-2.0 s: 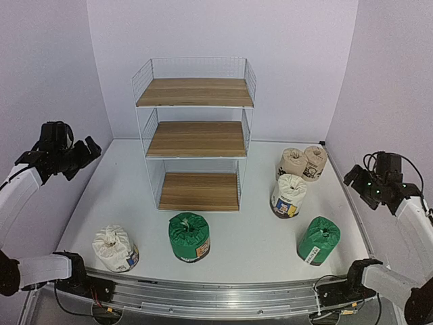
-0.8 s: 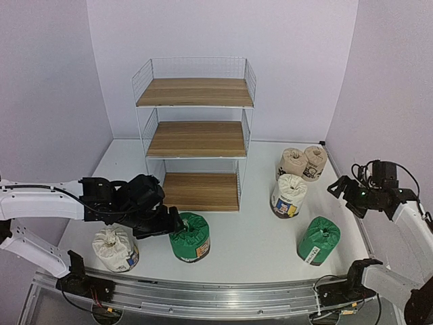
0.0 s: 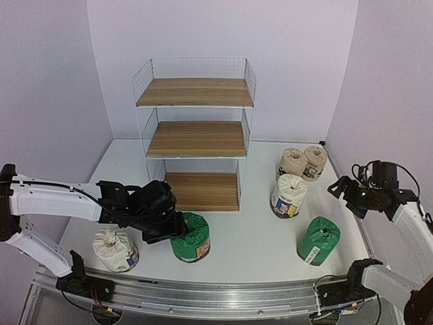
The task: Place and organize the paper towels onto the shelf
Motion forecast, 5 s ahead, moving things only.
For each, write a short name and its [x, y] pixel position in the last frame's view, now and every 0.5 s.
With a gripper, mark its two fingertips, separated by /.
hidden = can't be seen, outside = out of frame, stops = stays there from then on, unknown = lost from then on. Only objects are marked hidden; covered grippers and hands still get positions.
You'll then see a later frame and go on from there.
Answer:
green wrapped paper roll: [189, 237] [191, 236] [196, 225] [202, 207] [208, 192] [211, 190] [212, 191] [214, 191] [217, 188] stops
robot's left gripper: [167, 236]/[187, 231] [174, 234]/[187, 230] [180, 220]/[190, 217] [186, 196]/[195, 193] [192, 192]/[200, 189] [196, 192]/[203, 189] [195, 193]/[203, 191] [196, 191]/[210, 188] [193, 192]/[216, 186] [200, 193]/[225, 189] [208, 198]/[231, 198]

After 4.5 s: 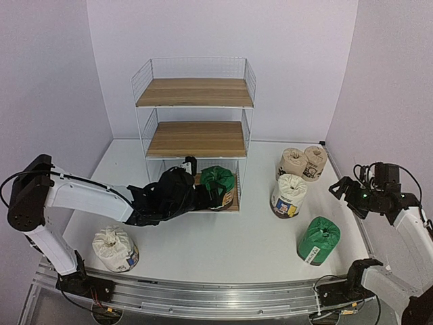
green wrapped paper roll: [318, 240] [318, 240] [318, 240] [318, 240] [318, 240] [318, 240] [318, 239] [291, 234] [258, 238] [224, 251] [218, 251]
robot's left gripper: [199, 194]/[224, 189] [208, 198]/[231, 198] [202, 189]/[224, 187] [199, 192]/[222, 191] [186, 206]/[211, 204] [183, 211]/[207, 210] [181, 211]/[206, 210] [185, 214]/[209, 215] [191, 219]/[211, 221] [192, 233]/[210, 231] [191, 236]/[209, 235]
robot's right gripper: [331, 188]/[348, 204] [331, 189]/[348, 204] [330, 190]/[347, 205] [338, 196]/[357, 214] [331, 227]/[347, 245] [325, 234]/[338, 249] [326, 237]/[332, 244] [311, 227]/[318, 230] [250, 238]/[254, 234] [229, 243]/[232, 239] [222, 242]/[229, 234]

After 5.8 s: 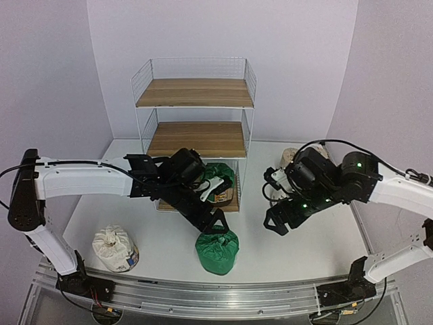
green wrapped paper roll: [217, 251] [218, 251] [218, 250] [210, 247] [179, 222] [173, 206] [178, 196] [178, 190] stops
robot's left gripper: [211, 219]/[226, 231] [215, 227]/[220, 242] [218, 232]/[220, 238] [211, 229]/[213, 233] [160, 211]/[164, 211] [153, 202]/[157, 201] [161, 193]/[165, 192] [161, 190]/[165, 188] [161, 193]/[165, 191] [162, 195]/[166, 192] [162, 194]/[170, 189]
robot's right gripper: [265, 225]/[288, 209] [268, 234]/[289, 218] [268, 236]/[289, 220] [278, 230]/[299, 215] [292, 211]/[318, 203] [303, 201]/[332, 200] [307, 195]/[337, 196] [315, 190]/[344, 194] [320, 189]/[348, 195] [321, 192]/[349, 198] [322, 192]/[349, 198]

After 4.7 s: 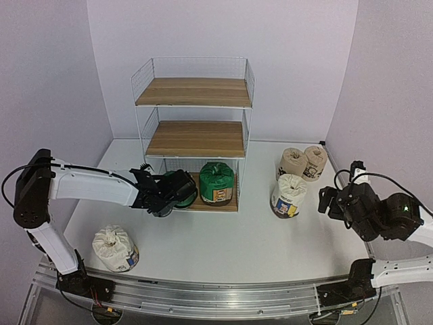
robot's left gripper: [163, 195]/[166, 193] [162, 194]/[172, 186] [160, 192]/[178, 181] [163, 206]/[190, 197] [174, 200]/[198, 193] [176, 198]/[200, 192] [175, 197]/[199, 191] [171, 202]/[195, 196] [158, 211]/[182, 205] stops
robot's right gripper: [321, 191]/[349, 198] [322, 192]/[349, 199] [321, 193]/[349, 199] [320, 194]/[347, 200] [319, 194]/[347, 200] [319, 194]/[347, 200] [317, 196]/[345, 201] [305, 189]/[331, 200] [296, 188]/[314, 198] [297, 186]/[311, 196] [298, 191]/[304, 194]

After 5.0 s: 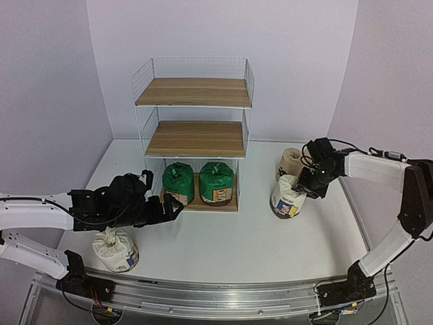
white wrapped paper roll: [288, 197] [288, 210] [262, 242] [226, 241] [213, 237] [212, 236] [212, 236] [213, 235] [214, 234] [216, 229] [218, 226]
robot's left gripper: [157, 213]/[181, 207] [161, 214]/[185, 208] [171, 220]/[194, 215] [174, 228]/[196, 225] [177, 232]/[199, 230] [180, 240]/[204, 254] [185, 245]/[211, 260] [194, 241]/[221, 256] [194, 234]/[222, 246] [200, 229]/[220, 238] [208, 229]/[216, 233]
robot's right gripper: [298, 190]/[304, 194] [298, 203]/[303, 205] [269, 234]/[275, 233] [231, 231]/[237, 231] [217, 228]/[230, 228] [214, 221]/[239, 223] [241, 212]/[270, 217] [241, 211]/[271, 217] [237, 214]/[267, 219] stops

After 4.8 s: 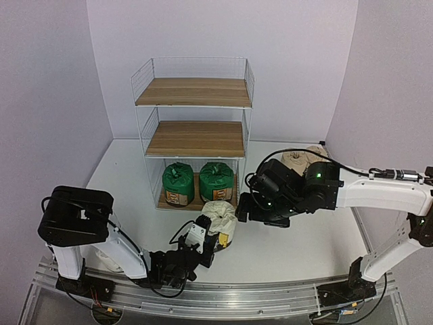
white wrapped paper roll: [218, 226] [219, 224] [210, 198] [201, 171] [192, 147] [183, 136] [177, 130] [173, 128] [169, 127] stops
robot's left gripper: [206, 229]/[216, 234] [208, 228]/[217, 232] [200, 204]/[209, 207] [186, 175]/[196, 178] [179, 148]/[189, 150] [173, 140]/[183, 141] [167, 132]/[177, 133] [161, 127]/[170, 127] [159, 128]/[172, 127] [150, 130]/[176, 128] [151, 152]/[178, 149]
robot's right gripper: [237, 213]/[266, 219] [239, 213]/[268, 219] [254, 205]/[282, 212] [263, 202]/[290, 210] [263, 201]/[291, 209] [266, 198]/[293, 206] stops

